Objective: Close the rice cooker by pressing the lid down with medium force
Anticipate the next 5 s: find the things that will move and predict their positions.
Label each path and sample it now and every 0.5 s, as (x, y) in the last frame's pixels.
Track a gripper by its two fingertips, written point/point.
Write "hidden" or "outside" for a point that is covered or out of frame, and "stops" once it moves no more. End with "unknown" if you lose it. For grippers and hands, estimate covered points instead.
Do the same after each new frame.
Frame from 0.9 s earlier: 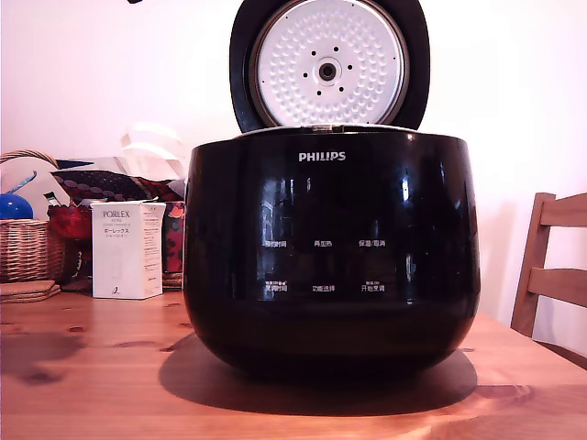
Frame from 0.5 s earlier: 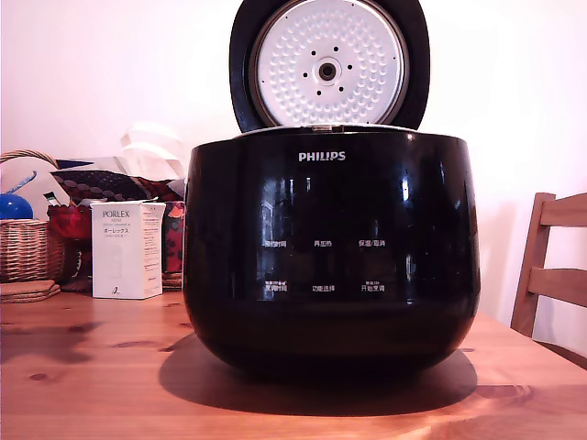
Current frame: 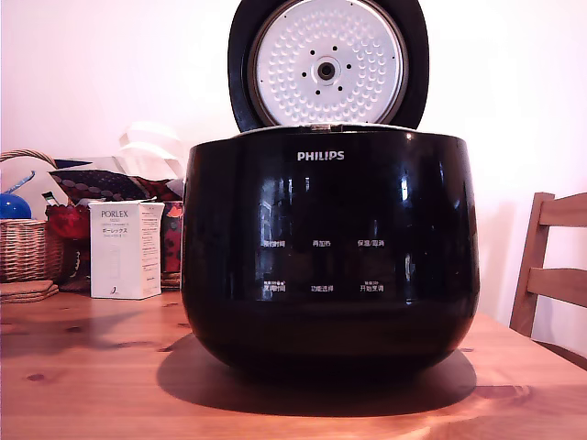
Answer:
black rice cooker lid: (328, 60) (328, 60) (328, 60) (328, 60) (329, 58) (328, 57) (327, 60) (327, 66) (327, 64) (328, 66) (330, 87)
black robot gripper: outside outside outside (289, 17)/(293, 10) (285, 16)/(289, 9) outside outside (283, 44)/(290, 40) (283, 43)/(290, 39) (284, 49)/(291, 45) (281, 68)/(288, 64)

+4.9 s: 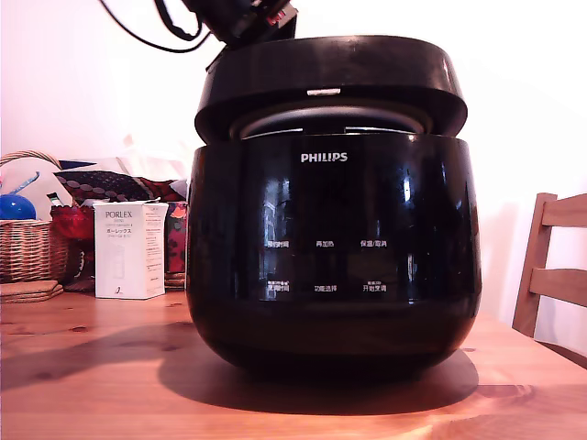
black rice cooker lid: (330, 90) (330, 77) (331, 78) (331, 88) (331, 93) (331, 97) (331, 100) (331, 104) stops
black robot gripper: (285, 71)/(293, 67) (264, 57)/(271, 53) (269, 51)/(274, 47) (283, 57)/(288, 53) (269, 61)/(273, 58) (271, 66)/(275, 62) (272, 71)/(278, 66) (274, 75)/(280, 71) (278, 81)/(284, 76) (282, 83)/(289, 78) (289, 82)/(296, 76)

